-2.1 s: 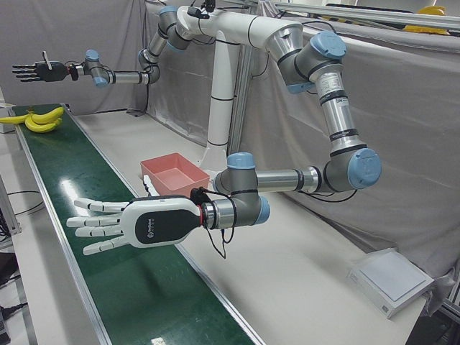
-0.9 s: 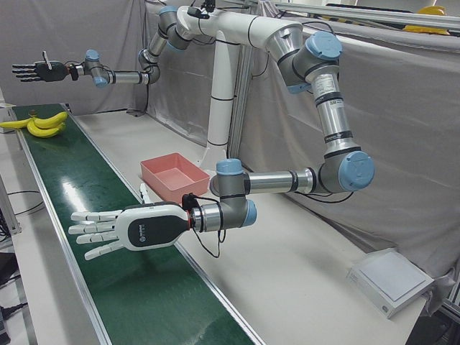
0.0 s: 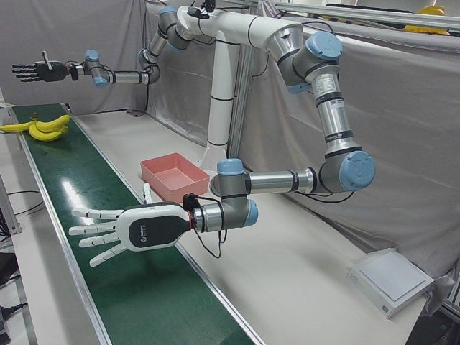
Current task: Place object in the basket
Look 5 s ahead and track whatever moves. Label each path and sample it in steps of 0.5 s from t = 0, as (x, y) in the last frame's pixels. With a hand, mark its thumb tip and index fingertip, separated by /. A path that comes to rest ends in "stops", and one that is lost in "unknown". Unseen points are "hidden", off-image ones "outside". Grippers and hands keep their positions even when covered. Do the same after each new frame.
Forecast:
bunch of yellow bananas: (43, 128) (44, 130) (45, 132) (46, 135) (47, 137) (48, 138) (49, 140) (50, 143) (51, 145) (52, 148) (54, 150)
right robot hand: (147, 184)/(72, 211) (146, 182)/(74, 211) (144, 181)/(75, 210) (141, 185)/(75, 210) (141, 185)/(76, 210) (141, 184)/(76, 210) (142, 183)/(77, 210) (143, 182)/(77, 208) (143, 181)/(77, 206) (143, 179)/(77, 204) (142, 178)/(75, 202)

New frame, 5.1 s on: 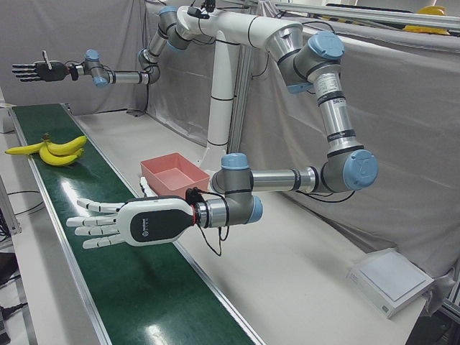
bunch of yellow bananas: (54, 151) (55, 153) (56, 156) (57, 158) (59, 161) (60, 164) (62, 167) (63, 170) (65, 173) (68, 176) (70, 180)
right robot hand: (142, 178)/(75, 202) (142, 176)/(75, 200) (142, 175)/(76, 198) (142, 173)/(77, 196) (142, 174)/(77, 197) (142, 175)/(78, 199) (143, 176)/(77, 200) (143, 176)/(76, 202) (142, 176)/(74, 202) (136, 175)/(67, 197) (128, 170)/(58, 184)

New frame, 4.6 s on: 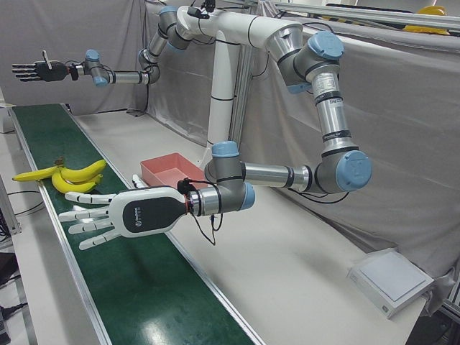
bunch of yellow bananas: (68, 177) (70, 181) (72, 185) (75, 189) (77, 192) (79, 196) (80, 199) (81, 202) (82, 207) (82, 212) (92, 211)
right robot hand: (134, 175)/(65, 196) (126, 168)/(55, 180) (119, 161)/(48, 166) (114, 155)/(48, 157) (111, 156)/(49, 158) (108, 156)/(49, 158) (106, 162)/(52, 165) (104, 170)/(56, 172) (101, 182)/(61, 180) (98, 194)/(66, 189) (97, 198)/(72, 191)

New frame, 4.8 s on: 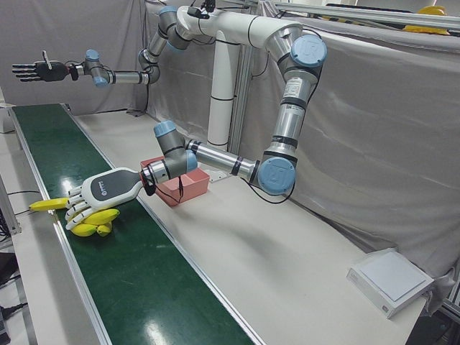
bunch of yellow bananas: (83, 215) (101, 208) (120, 187) (139, 154) (155, 155) (171, 157) (179, 159) (179, 163) (180, 167) (180, 170) (181, 173)
right robot hand: (96, 200)/(69, 193) (98, 196)/(75, 189) (108, 178)/(89, 171) (127, 147)/(110, 139) (146, 148)/(130, 143) (164, 149)/(149, 147) (174, 149)/(158, 148) (174, 148)/(156, 146) (174, 145)/(155, 144) (173, 141)/(152, 140) (171, 136)/(150, 136)

